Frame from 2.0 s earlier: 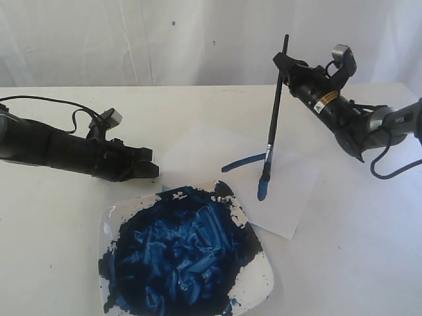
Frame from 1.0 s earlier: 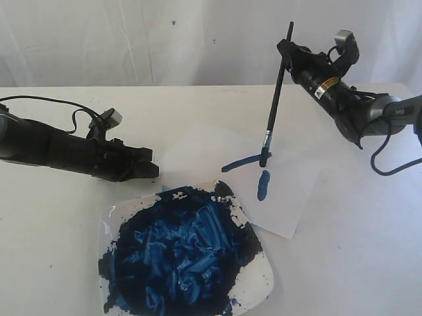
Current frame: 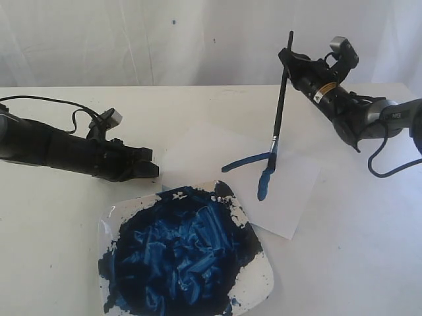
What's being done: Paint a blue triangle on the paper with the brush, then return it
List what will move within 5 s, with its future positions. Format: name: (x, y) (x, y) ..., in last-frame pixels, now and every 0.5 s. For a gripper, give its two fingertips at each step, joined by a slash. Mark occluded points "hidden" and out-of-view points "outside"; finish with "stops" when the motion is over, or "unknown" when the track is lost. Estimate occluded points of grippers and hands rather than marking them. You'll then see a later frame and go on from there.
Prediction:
black paintbrush: (281, 102) (282, 96) (282, 88) (279, 78) (272, 71) (281, 77) (287, 86) (270, 91) (262, 85) (268, 94) (256, 93)
robot's right gripper: (281, 52)/(283, 54) (284, 44)/(286, 46) (287, 41)/(289, 43) (285, 20)/(287, 22) (258, 14)/(260, 16) (272, 22)/(274, 25) (292, 46)/(292, 50) (268, 33)/(268, 35) (265, 30)/(265, 32) (280, 44)/(280, 47) (272, 43)/(272, 46)

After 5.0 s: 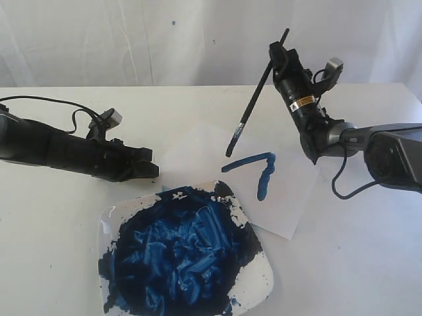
black paintbrush: (256, 93) (268, 95) (279, 75) (287, 57) (287, 51) (288, 55) (298, 71) (296, 82) (299, 87) (303, 88) (294, 82)
robot's right gripper: (272, 43)/(272, 46) (278, 47)/(279, 50) outside/(276, 1) outside outside outside outside outside (317, 13)/(322, 16) (305, 24)/(311, 26) (287, 35)/(293, 36)

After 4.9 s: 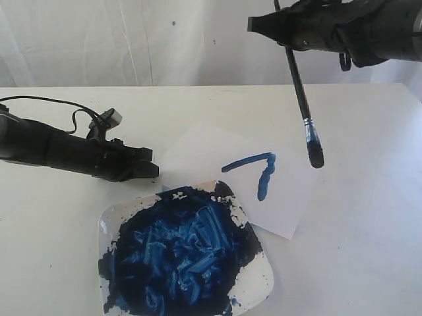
black paintbrush: (297, 82) (284, 84) (273, 89) (264, 98) (255, 99) (254, 105) (252, 105) (252, 102) (263, 105) (272, 107) (285, 114)
robot's right gripper: (276, 25)/(283, 26) (309, 50)/(313, 53) (287, 43)/(291, 47) (278, 47)/(281, 50) (267, 46)/(270, 49) (263, 48)/(265, 51) (254, 54)/(256, 56) (253, 50)/(256, 52) (269, 56)/(272, 58) (281, 60)/(285, 61) (293, 75)/(298, 76)

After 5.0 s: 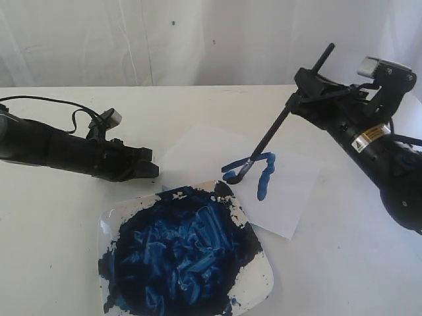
black paintbrush: (285, 114) (292, 128) (305, 142) (326, 150) (347, 158) (346, 132) (352, 117) (330, 147) (310, 164) (288, 166) (261, 173)
robot's right gripper: (293, 75)/(298, 76) (305, 94)/(311, 94) (318, 111)/(324, 111) (337, 122)/(344, 121) (362, 128)/(369, 128) (400, 82)/(406, 83) outside (398, 101)/(400, 105) (371, 124)/(374, 128) (321, 124)/(325, 127) (293, 144)/(296, 148)

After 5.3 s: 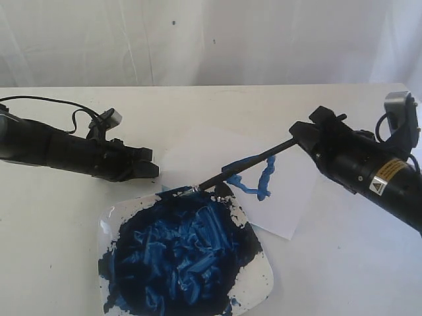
black paintbrush: (253, 161) (244, 178) (242, 179) (240, 183) (238, 187) (236, 191) (230, 219) (227, 227) (226, 225) stops
robot's right gripper: (291, 127)/(294, 131) (284, 144)/(287, 148) (283, 144)/(286, 149) (285, 148)/(288, 153) (276, 155)/(279, 160) (278, 158)/(281, 163) (274, 181)/(278, 188) (270, 179)/(275, 186) (264, 170)/(272, 181) (262, 156)/(278, 181) (319, 149)/(335, 174)

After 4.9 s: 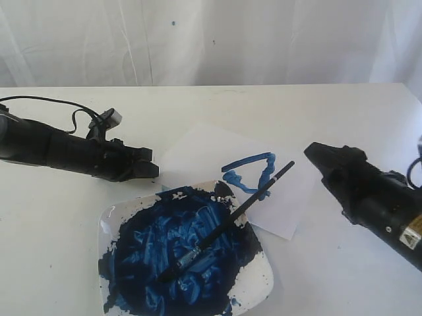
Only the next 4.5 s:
robot's left gripper: (146, 161)/(148, 161) (146, 161)/(148, 161) (142, 161)/(144, 161) (77, 55)/(80, 55) outside outside outside outside outside outside
robot's right gripper: (307, 146)/(323, 172) (363, 154)/(370, 166) (383, 164)/(383, 164) outside outside outside stops

